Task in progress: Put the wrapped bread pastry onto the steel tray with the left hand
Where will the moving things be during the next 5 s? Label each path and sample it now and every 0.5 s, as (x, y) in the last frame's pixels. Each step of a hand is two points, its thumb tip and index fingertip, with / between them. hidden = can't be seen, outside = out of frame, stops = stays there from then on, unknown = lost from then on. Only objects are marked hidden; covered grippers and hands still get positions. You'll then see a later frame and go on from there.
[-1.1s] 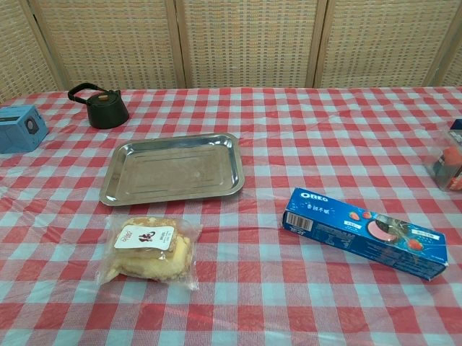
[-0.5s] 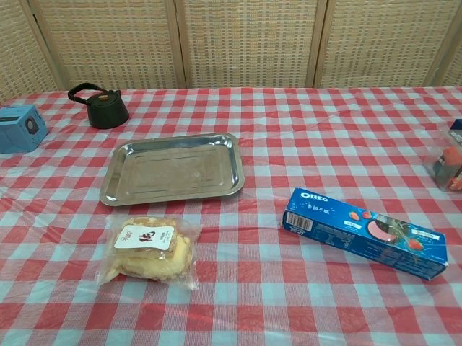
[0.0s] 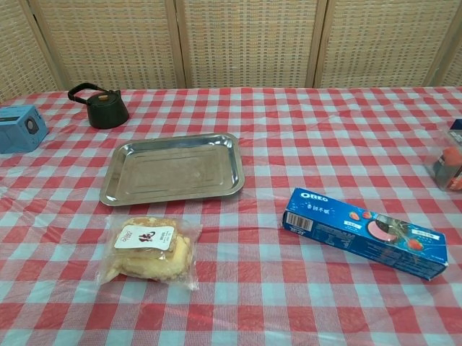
wrapped bread pastry: (149, 251) (149, 251) (149, 251) (152, 251) (157, 251) (160, 247) (152, 204) (136, 137) (157, 134) (160, 162) (161, 166)
left robot hand: outside (19, 245)/(85, 139) (55, 257)/(122, 160) (103, 276)/(170, 190) (131, 281)/(185, 214) (149, 266)/(184, 227) (143, 220)/(174, 185) (127, 151)/(153, 120) (149, 146)/(170, 118) (143, 159)/(166, 110) (81, 157)/(105, 78)

